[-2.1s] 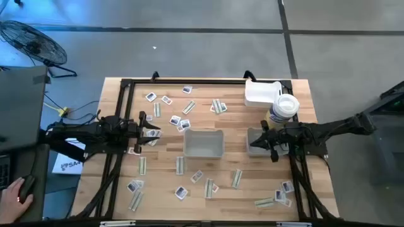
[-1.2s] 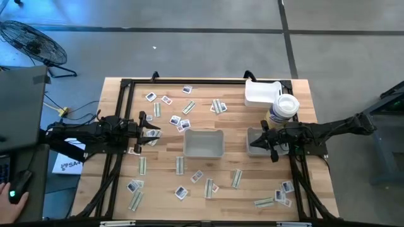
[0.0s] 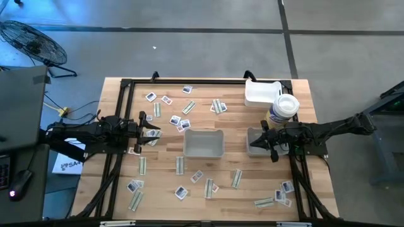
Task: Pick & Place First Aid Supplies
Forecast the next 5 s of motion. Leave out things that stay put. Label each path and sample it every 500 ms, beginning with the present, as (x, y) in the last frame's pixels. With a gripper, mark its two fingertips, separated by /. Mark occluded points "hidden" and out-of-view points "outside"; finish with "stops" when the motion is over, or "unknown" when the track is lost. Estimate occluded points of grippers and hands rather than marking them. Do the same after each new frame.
robot's right gripper: (250, 145)/(250, 145) (249, 141)/(249, 141) (249, 129)/(249, 129) (253, 128)/(253, 128) (239, 148)/(239, 148) (229, 178)/(229, 177) (229, 194)/(229, 190) (232, 191)/(232, 188) (234, 189)/(235, 185) (234, 187)/(234, 184) (236, 184)/(236, 184)

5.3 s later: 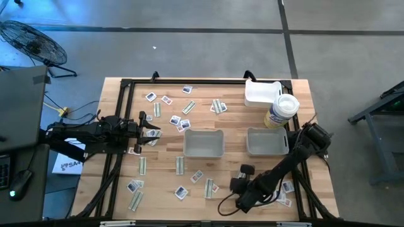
green-striped wrapped bandage: (239, 178) hidden hidden hidden hidden (265, 146) stops
robot's right gripper: (236, 184)/(236, 184) (230, 168)/(230, 168) (249, 145)/(249, 145) (259, 140)/(259, 140) (261, 141)/(263, 140) (247, 159)/(250, 157) (253, 202)/(256, 200) (253, 205)/(257, 204) stops

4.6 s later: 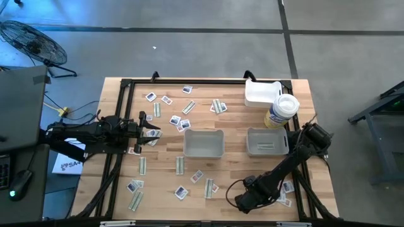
robot's right gripper: (254, 204)/(258, 203) (255, 204)/(258, 203) (255, 204)/(255, 204) (245, 188)/(245, 188) (264, 143)/(264, 143) (261, 140)/(261, 140) (256, 139)/(259, 138) (246, 139)/(249, 137) (215, 183)/(215, 179) (208, 182)/(208, 178) (209, 182)/(209, 178)

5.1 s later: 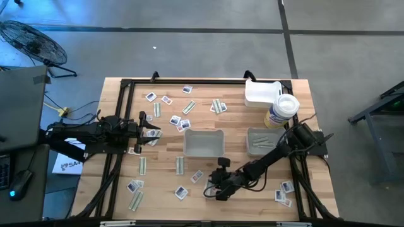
green-striped wrapped bandage: (208, 189) (208, 189) (208, 189) (210, 188) (213, 186) (222, 174) (255, 151) hidden hidden hidden (266, 149)
robot's right gripper: (209, 181)/(209, 177) (207, 184)/(207, 180) (206, 183)/(206, 179) (209, 181)/(209, 179) (210, 179)/(210, 179) (223, 167)/(223, 167) (258, 142)/(258, 142) (267, 135)/(267, 135) (273, 141)/(274, 140) (253, 145)/(255, 143) (212, 186)/(211, 183)

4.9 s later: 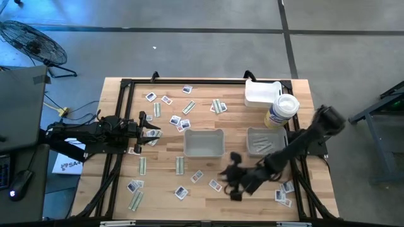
robot's right gripper: (217, 180)/(217, 176) (212, 191)/(212, 187) (219, 191)/(218, 187) (217, 193)/(217, 189) (228, 185)/(228, 182) (221, 195)/(221, 191) (225, 191)/(225, 188) (222, 189)/(222, 186) (217, 193)/(217, 188) stops

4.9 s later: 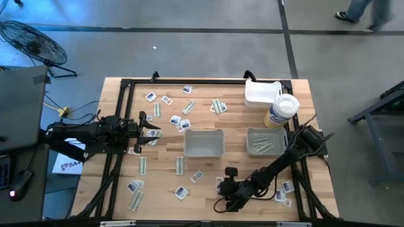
small white ointment packet: (220, 185) (220, 183) (219, 181) (216, 174) (206, 149) hidden hidden hidden (202, 146) stops
robot's right gripper: (219, 193)/(219, 187) (221, 186)/(221, 186) (219, 186)/(219, 186) (214, 183)/(214, 183) (202, 149)/(202, 149) (195, 144)/(195, 144) (200, 144)/(200, 143) (192, 158)/(193, 154) (191, 184)/(191, 181) (199, 186)/(198, 183) (209, 190)/(209, 186)

